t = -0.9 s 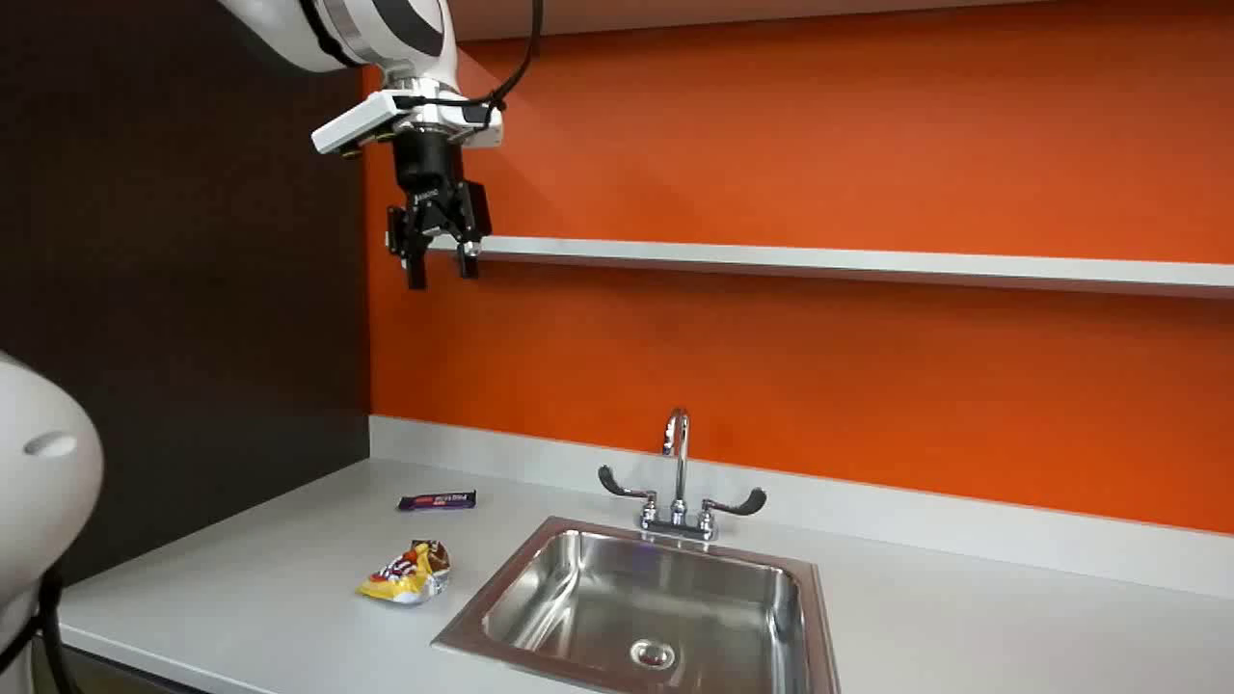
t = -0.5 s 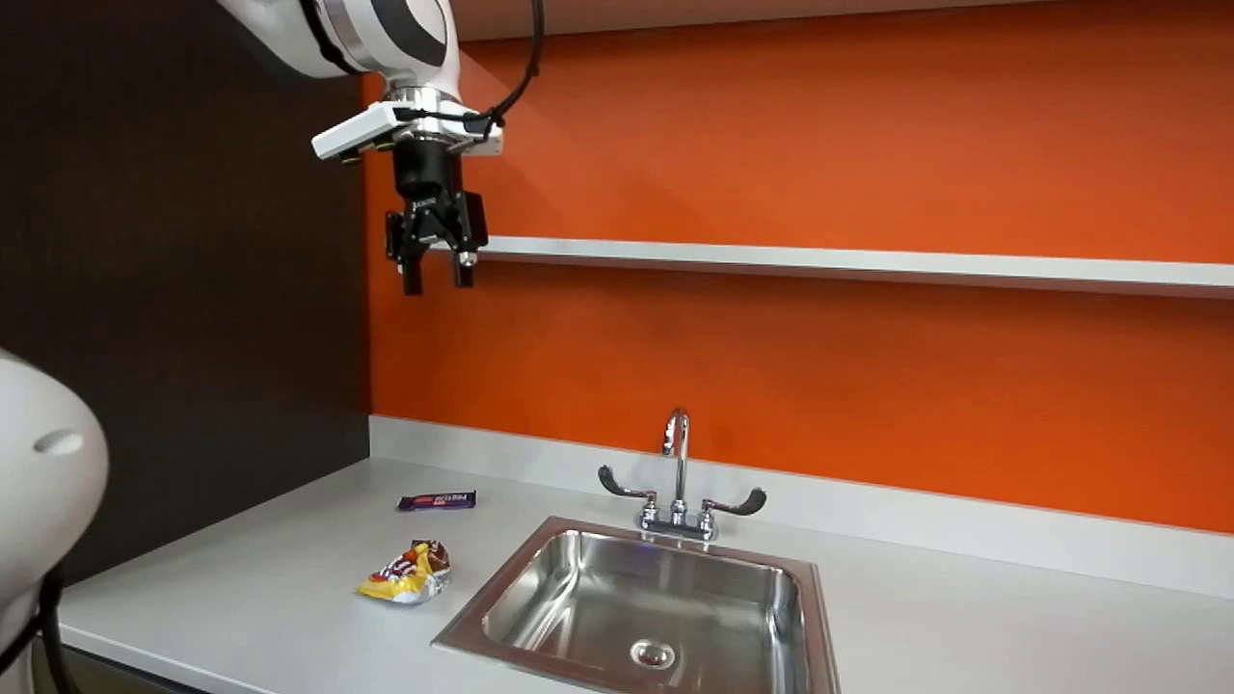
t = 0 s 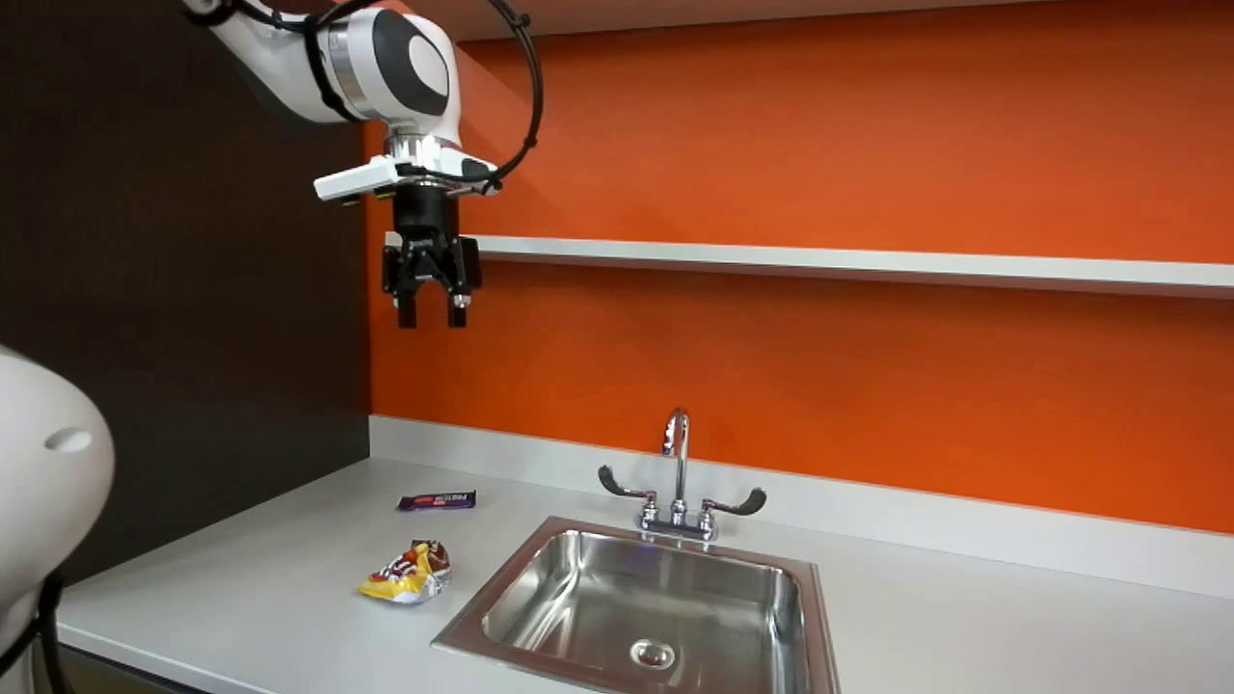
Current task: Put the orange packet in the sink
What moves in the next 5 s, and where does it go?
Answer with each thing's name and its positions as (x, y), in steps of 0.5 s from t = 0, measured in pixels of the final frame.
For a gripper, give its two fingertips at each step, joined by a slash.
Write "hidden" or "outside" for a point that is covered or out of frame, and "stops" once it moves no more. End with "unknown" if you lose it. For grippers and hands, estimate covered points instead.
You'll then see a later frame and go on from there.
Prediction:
orange-yellow snack packet: (407, 574) (407, 574) (407, 574) (407, 574) (407, 574) (407, 574) (407, 574) (407, 574) (408, 577) (414, 578) (434, 565)
gripper: (461, 327)/(411, 328) (441, 376)/(393, 375) (420, 424)/(375, 420) (420, 472)/(379, 463) (433, 510)/(395, 498) (436, 534)/(400, 520) (436, 553)/(400, 539) (437, 562)/(402, 548) (428, 573)/(407, 563) (416, 572)/(415, 571) (434, 551)/(433, 551)

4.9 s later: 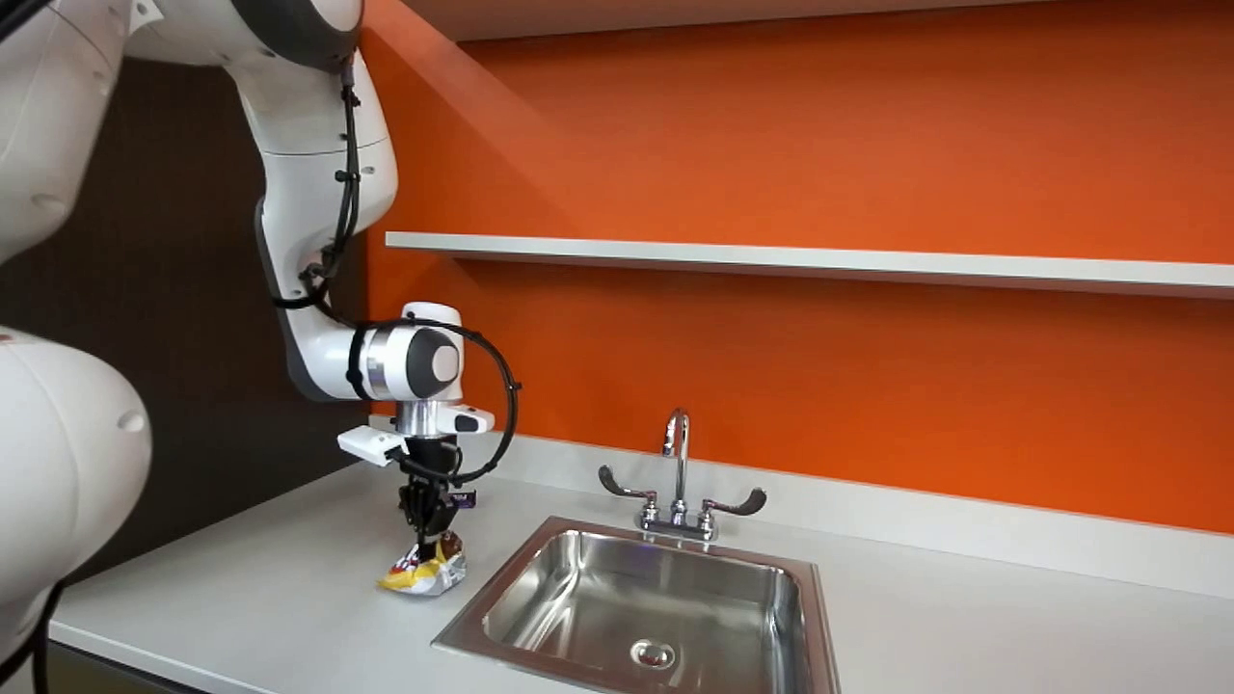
orange-yellow snack packet: (426, 567) (485, 554) (545, 541) (597, 539) (585, 582) (575, 624) (575, 641) (575, 658) stops
gripper: (428, 557)/(428, 557) (468, 510)/(467, 510) (533, 508)/(533, 507) (595, 529)/(595, 529) (589, 582)/(589, 581) (575, 615)/(575, 615) (573, 635)/(573, 635) (571, 656)/(570, 655) (574, 658)/(569, 650) (589, 608)/(571, 585) (568, 554)/(536, 538)

